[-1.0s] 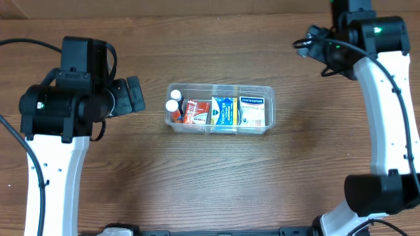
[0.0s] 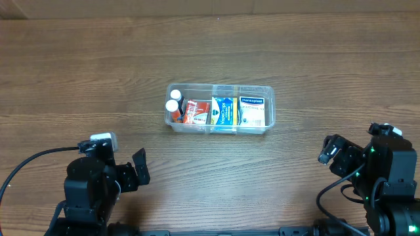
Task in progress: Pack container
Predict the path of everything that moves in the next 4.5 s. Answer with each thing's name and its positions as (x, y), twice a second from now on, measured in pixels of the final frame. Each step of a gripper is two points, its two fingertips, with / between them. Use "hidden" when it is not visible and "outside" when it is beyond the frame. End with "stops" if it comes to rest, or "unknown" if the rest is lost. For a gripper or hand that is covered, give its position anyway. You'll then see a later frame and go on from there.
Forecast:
left gripper: (106, 146)/(143, 149) (107, 150)/(144, 153) (107, 150)/(144, 153) (107, 150)/(144, 153) (104, 147)/(142, 148) (100, 141)/(138, 139) (99, 136)/(138, 133) (108, 137)/(147, 137) stops
right gripper: (322, 161)/(348, 172) (322, 161)/(348, 172) (304, 128)/(340, 126) (301, 130)/(338, 128) stops

